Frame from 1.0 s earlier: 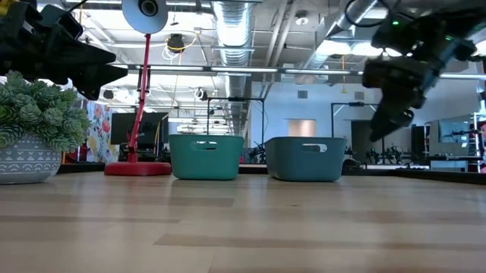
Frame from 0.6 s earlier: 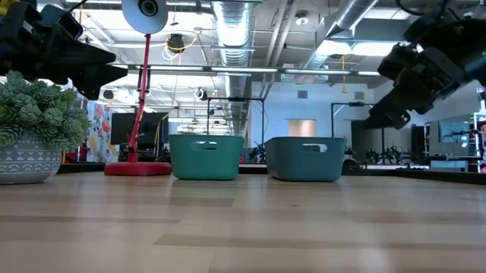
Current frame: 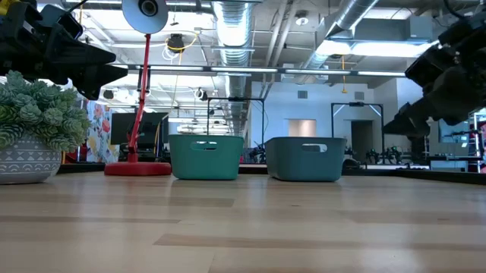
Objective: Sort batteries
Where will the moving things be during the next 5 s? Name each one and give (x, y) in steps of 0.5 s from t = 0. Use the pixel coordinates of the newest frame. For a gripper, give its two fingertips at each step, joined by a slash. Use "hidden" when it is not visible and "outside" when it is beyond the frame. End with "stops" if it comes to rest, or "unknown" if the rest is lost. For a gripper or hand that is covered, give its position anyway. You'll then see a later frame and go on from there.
robot's right gripper: (407, 122)/(386, 138) (399, 75)/(378, 94) (410, 51)/(385, 73) (407, 68)/(383, 85) (404, 94)/(381, 107) (405, 102)/(382, 114) stops

